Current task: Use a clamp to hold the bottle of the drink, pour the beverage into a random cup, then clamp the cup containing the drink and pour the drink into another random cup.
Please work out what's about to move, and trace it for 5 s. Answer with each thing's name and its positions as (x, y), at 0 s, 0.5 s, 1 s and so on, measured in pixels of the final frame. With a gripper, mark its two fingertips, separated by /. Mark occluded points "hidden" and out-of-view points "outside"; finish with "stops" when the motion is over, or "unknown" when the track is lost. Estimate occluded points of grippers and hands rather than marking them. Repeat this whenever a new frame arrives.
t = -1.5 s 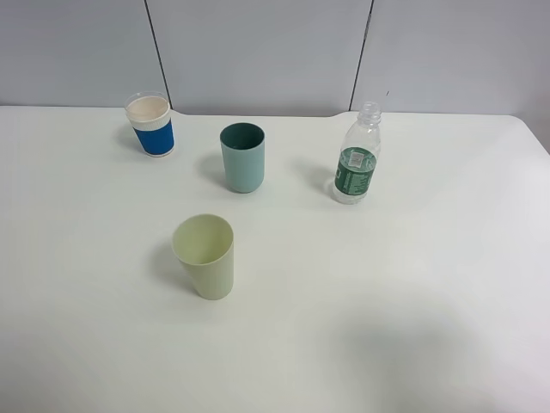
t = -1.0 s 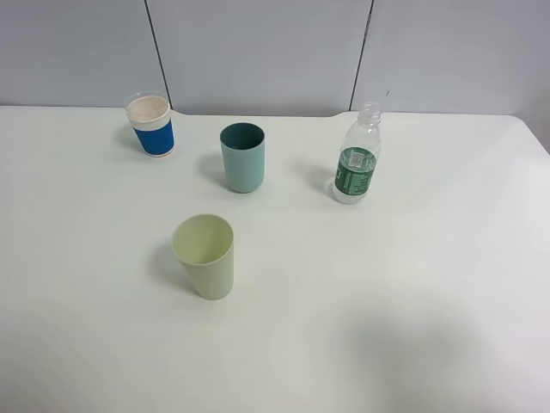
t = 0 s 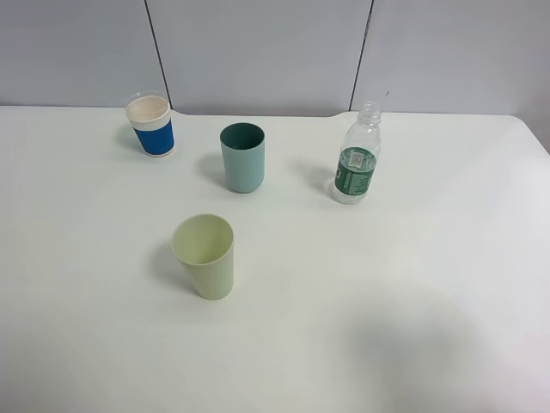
black two-finger gripper: outside outside outside outside outside outside (42, 205)/(11, 160) (85, 195)/(45, 151) (127, 185)/(80, 141) (141, 179)/(96, 138) (153, 173)/(110, 136)

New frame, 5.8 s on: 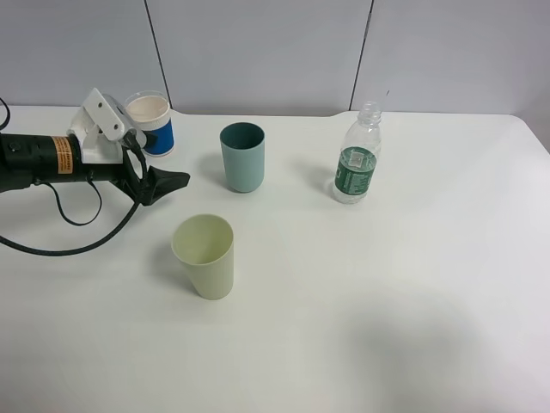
teal cup: (243, 157) (243, 157) (243, 157) (243, 157) (243, 157) (243, 157) (243, 157) (243, 157) (242, 151) (239, 142) (232, 136)
pale green cup: (205, 255) (205, 255) (205, 255) (205, 255) (205, 255) (209, 254) (214, 255) (217, 257) stops
black two-finger gripper: (189, 178)/(156, 139) (196, 185)/(169, 142) (209, 183)/(184, 139) (222, 181)/(200, 137) (235, 182)/(213, 141) (251, 179)/(227, 141) (260, 179)/(237, 141) (262, 177)/(242, 144) (260, 171)/(243, 141) (258, 161)/(240, 132) (253, 154)/(232, 126)

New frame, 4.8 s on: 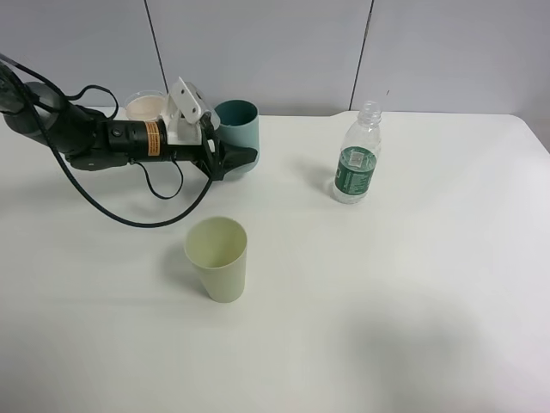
teal cup: (237, 136) (220, 137) (195, 139) (162, 133) (137, 127) (146, 135) (159, 144) (164, 148) (165, 153) (173, 165) (176, 169)
black two-finger gripper: (257, 154)/(238, 126) (242, 154)/(217, 127) (220, 156)/(188, 130) (190, 151)/(154, 124) (168, 150)/(130, 119) (175, 164)/(139, 125) (184, 177)/(153, 130) (187, 181)/(158, 131) (189, 186)/(159, 135) (196, 197)/(166, 142) (193, 201)/(172, 141)

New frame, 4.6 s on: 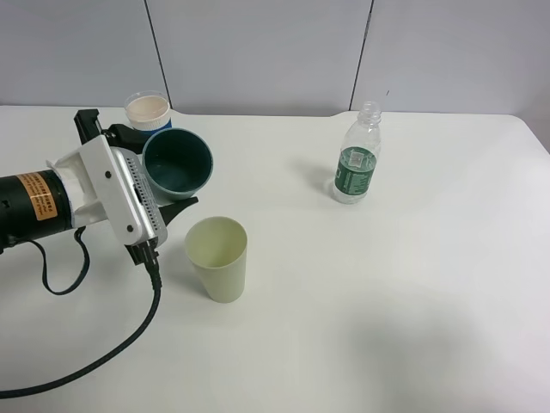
teal cup: (175, 167) (176, 169) (177, 172) (177, 175) (175, 174) (170, 164) (170, 162) (170, 161) (170, 161) (171, 158) (172, 150)
black two-finger gripper: (198, 200)/(168, 143) (192, 201)/(172, 141) (187, 203)/(176, 139) (182, 205)/(180, 137) (179, 204)/(179, 135) (175, 194)/(174, 125) (174, 191)/(174, 123) (173, 189)/(175, 121) (173, 188)/(175, 121) (172, 183)/(178, 117) (171, 173)/(178, 108)

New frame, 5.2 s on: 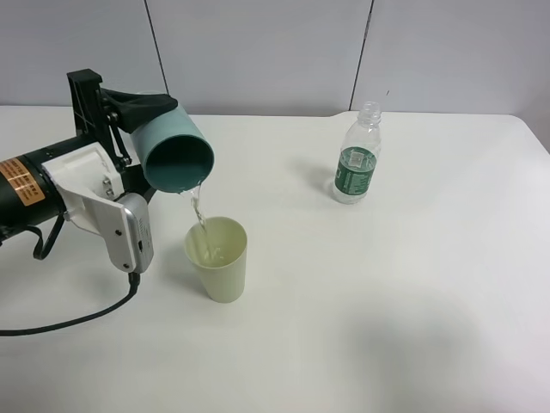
teal cup: (172, 145) (173, 145) (172, 138) (172, 131) (175, 133) (165, 130) (140, 113) (130, 124) (159, 142) (167, 155) (172, 168)
black two-finger gripper: (170, 168)/(177, 103) (170, 166)/(178, 103) (169, 157)/(177, 95) (168, 148)/(177, 89) (175, 156)/(179, 89) (182, 159)/(165, 91) (182, 145)/(136, 93) (169, 146)/(126, 110) (191, 163)/(156, 129) (196, 175)/(164, 141) (200, 187)/(171, 153)

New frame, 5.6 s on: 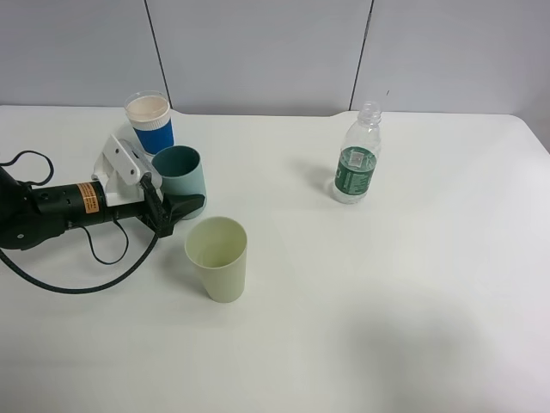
black two-finger gripper: (205, 200)/(178, 166) (207, 204)/(174, 161) (208, 206)/(170, 156) (201, 203)/(164, 156) (179, 193)/(135, 149) (147, 174)/(87, 131) (106, 147)/(39, 109) outside outside outside outside

